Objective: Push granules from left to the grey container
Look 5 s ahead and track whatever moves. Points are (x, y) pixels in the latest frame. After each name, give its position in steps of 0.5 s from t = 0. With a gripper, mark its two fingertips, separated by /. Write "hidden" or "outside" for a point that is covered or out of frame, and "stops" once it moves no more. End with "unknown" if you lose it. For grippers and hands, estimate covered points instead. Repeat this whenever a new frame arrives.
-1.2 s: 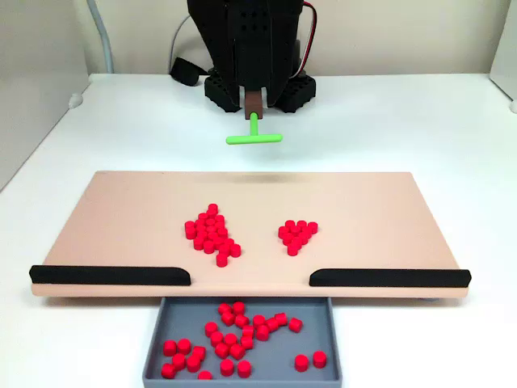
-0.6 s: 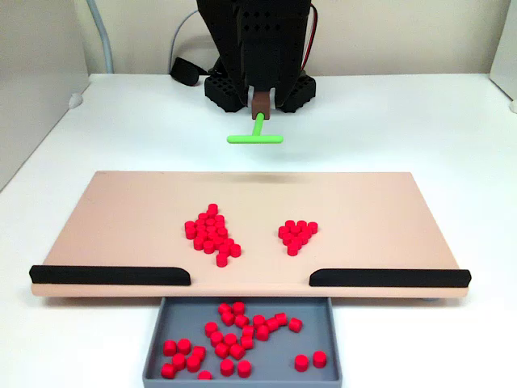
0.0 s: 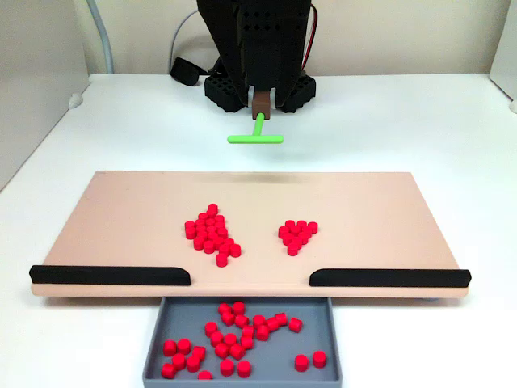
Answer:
green T-shaped pusher with brown handle: (258, 120) (258, 120) (258, 120) (258, 120) (267, 118) (294, 119) (331, 131) (377, 162) (399, 204) (387, 221) (368, 230)
gripper: (252, 105)/(262, 106) (252, 105)/(261, 105) (252, 105)/(262, 105) (251, 105)/(261, 105) (275, 103)/(284, 105) (313, 96)/(320, 99) (352, 118)/(356, 122) (408, 150)/(412, 155) (431, 194)/(435, 199) (420, 215)/(424, 221) (397, 221)/(400, 227)

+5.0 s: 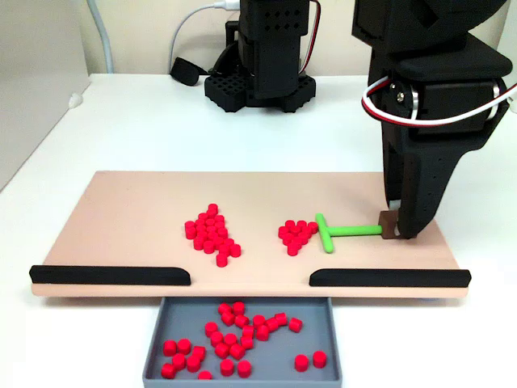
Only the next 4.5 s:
green T-shaped pusher with brown handle: (368, 230) (340, 236) (322, 245) (307, 252) (299, 257) (288, 245) (287, 178) (278, 124) (268, 116) (268, 121)
red granule: (290, 226) (272, 226) stops
red granule: (301, 226) (281, 222) stops
red granule: (313, 228) (284, 229) (273, 230) (267, 230) stops
red granule: (284, 232) (267, 236) (255, 238) (249, 239) stops
red granule: (296, 231) (274, 231) (264, 232) (258, 232) stops
red granule: (306, 233) (285, 234) (266, 240) (255, 243) stops
red granule: (288, 239) (275, 240) (258, 246) (248, 250) stops
red granule: (303, 238) (287, 241) (270, 248) (258, 253) stops
red granule: (296, 243) (288, 247) (274, 254) (259, 262) (246, 270) stops
red granule: (292, 250) (291, 255) (278, 261) (266, 269) (255, 277) (251, 302) (249, 313) stops
red granule: (272, 324) (272, 324) (272, 324) (272, 324) (272, 324) (282, 340) (288, 350) stops
gripper: (397, 221)/(400, 227) (368, 225)/(372, 232) (347, 228)/(352, 235) (338, 231)/(346, 236) (319, 234)/(327, 239) (295, 238)/(305, 241) (290, 161)/(302, 163) (278, 96)/(288, 96) (259, 98)/(268, 98) (262, 104)/(273, 104)

